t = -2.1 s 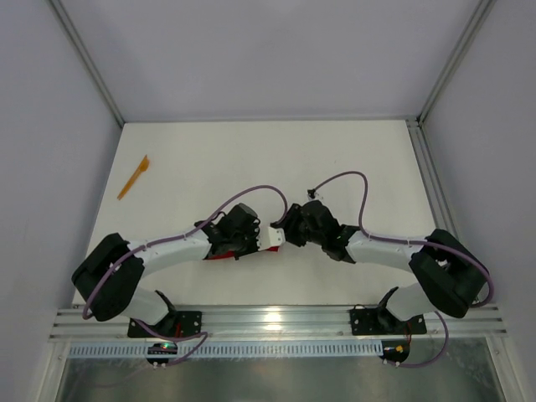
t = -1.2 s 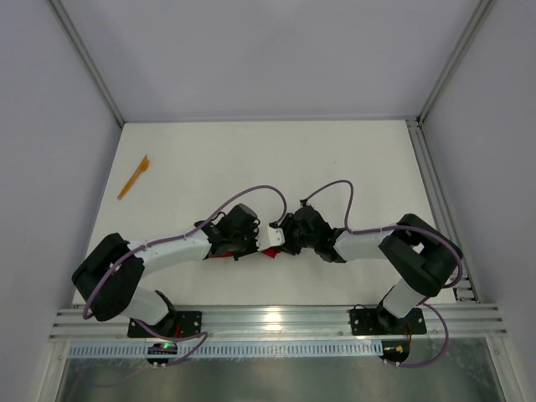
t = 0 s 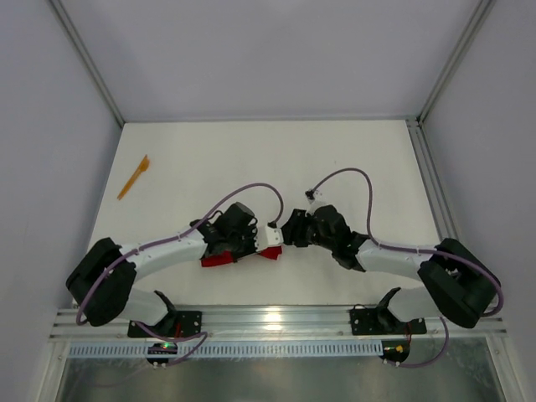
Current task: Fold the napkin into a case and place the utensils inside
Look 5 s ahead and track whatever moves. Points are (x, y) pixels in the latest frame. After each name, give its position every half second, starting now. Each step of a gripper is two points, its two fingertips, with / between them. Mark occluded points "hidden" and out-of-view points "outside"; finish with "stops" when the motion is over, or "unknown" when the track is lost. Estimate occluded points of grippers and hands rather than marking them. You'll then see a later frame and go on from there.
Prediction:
red cloth napkin: (240, 250) (229, 263) (224, 269) (224, 268) (223, 269) (222, 270) (221, 272) stops
robot's left gripper: (251, 252)/(251, 253) (236, 269)/(236, 270) (232, 277)/(232, 277) (234, 275)/(234, 275) (232, 277)/(232, 278) stops
robot's right gripper: (274, 234)/(282, 234) (282, 279)/(284, 261) (261, 283)/(261, 264) (255, 291)/(254, 272) (263, 281)/(265, 265) (252, 273)/(253, 259) (247, 285)/(248, 270) (245, 289)/(245, 271) (247, 293)/(248, 276) (247, 294)/(248, 276) (243, 283)/(245, 270)

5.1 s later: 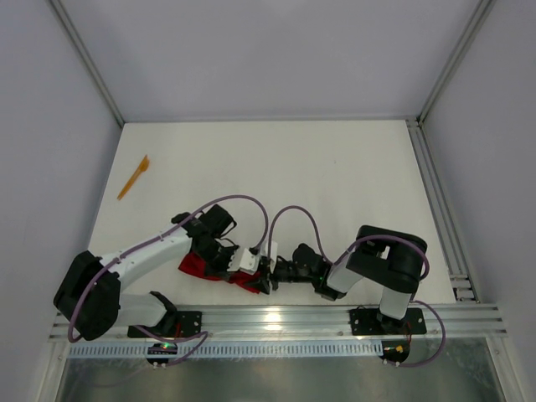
robot's left gripper: (229, 279)/(229, 280) (228, 281)/(228, 281) (228, 280)/(228, 281) (227, 277)/(226, 284) (235, 270)/(233, 286) (240, 269)/(240, 269) (242, 264)/(242, 264) (243, 266)/(243, 266) (243, 266)/(243, 267) (242, 264)/(243, 269) (242, 263)/(243, 276)
robot's right gripper: (242, 283)/(245, 270) (245, 277)/(248, 265) (246, 276)/(249, 266) (247, 272)/(247, 272) (247, 266)/(247, 265) (255, 275)/(260, 263) (258, 280)/(260, 263) (254, 272)/(255, 263) (253, 269)/(253, 268) (253, 268)/(253, 268) (249, 272)/(249, 272)

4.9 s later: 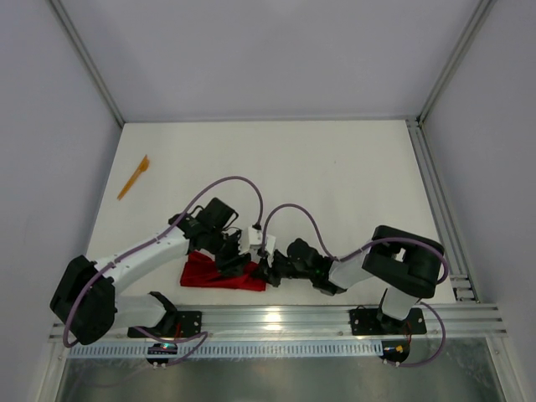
robot's left gripper: (242, 264)/(243, 276) (240, 260)/(241, 272) (230, 270)/(230, 283) (198, 256)/(198, 287) (221, 262)/(217, 293) (224, 268)/(219, 296) (224, 280)/(220, 293) (227, 284)/(226, 285) stops
robot's right gripper: (250, 272)/(250, 272) (248, 272)/(248, 272) (253, 266)/(253, 266) (247, 265)/(247, 265) (244, 268)/(244, 268) (243, 269)/(243, 269) (243, 270)/(243, 270) (244, 271)/(244, 271) (248, 276)/(250, 271) (261, 287)/(263, 272) (251, 239)/(253, 232)

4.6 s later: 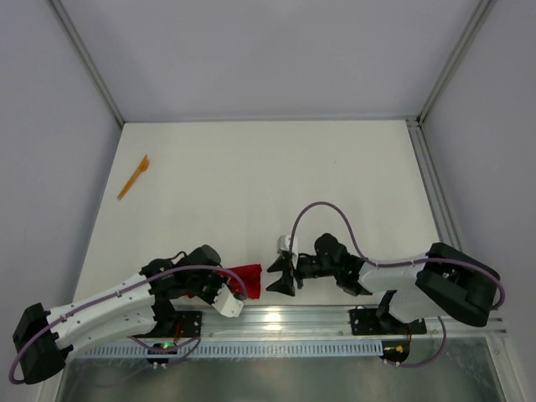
robot's right gripper: (266, 287)/(267, 270) (248, 239)/(250, 234) (255, 273)/(255, 268) (248, 257)/(249, 252) (258, 276)/(258, 271) (246, 260)/(248, 255) (251, 253)/(254, 249) (251, 252)/(253, 247) (253, 278)/(254, 272) (253, 278)/(254, 270) (250, 274)/(252, 265)

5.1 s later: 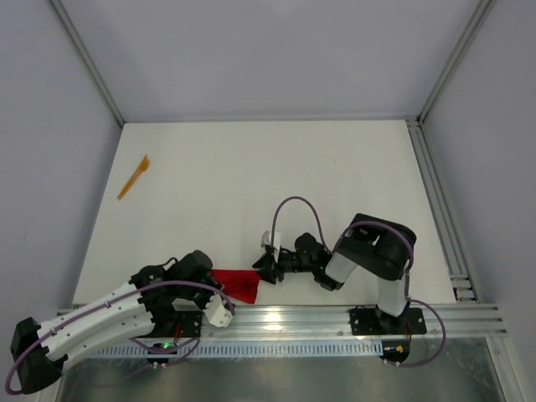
robot's right gripper: (250, 274)/(252, 266) (248, 281)/(248, 271) (248, 282)/(248, 274) (250, 292)/(250, 290) (252, 297)/(251, 289) (256, 276)/(256, 260) (249, 258)/(249, 250) (245, 278)/(244, 270) (249, 280)/(249, 268) (257, 288)/(255, 271) (254, 283)/(253, 274)

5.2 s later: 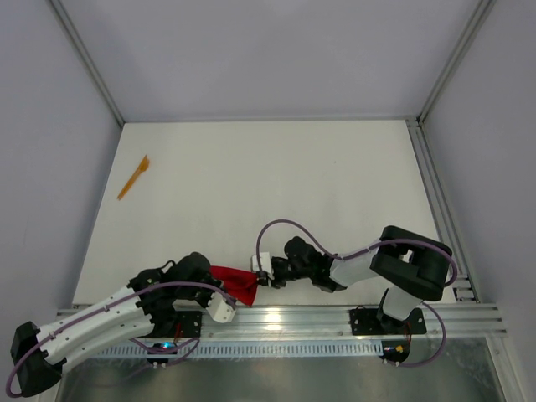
red cloth napkin: (216, 282) (214, 282) (212, 281) (210, 280) (208, 279) (207, 277) (206, 274) (204, 271) (206, 264) (210, 249) (212, 242)
robot's left gripper: (220, 283)/(220, 283) (219, 285)/(219, 285) (220, 284)/(220, 284) (220, 279)/(220, 279) (225, 268)/(222, 294) (225, 269)/(225, 287) (209, 257)/(209, 266) (190, 283)/(189, 284) (184, 284)/(184, 286) (194, 249)/(193, 251) (209, 245)/(205, 260)
robot's right gripper: (253, 282)/(253, 274) (250, 277)/(250, 275) (247, 285)/(247, 285) (246, 289)/(246, 289) (242, 284)/(242, 284) (241, 280)/(241, 280) (239, 277)/(239, 277) (239, 274)/(239, 274) (239, 273)/(239, 273) (230, 268)/(230, 268) (229, 265)/(229, 265)

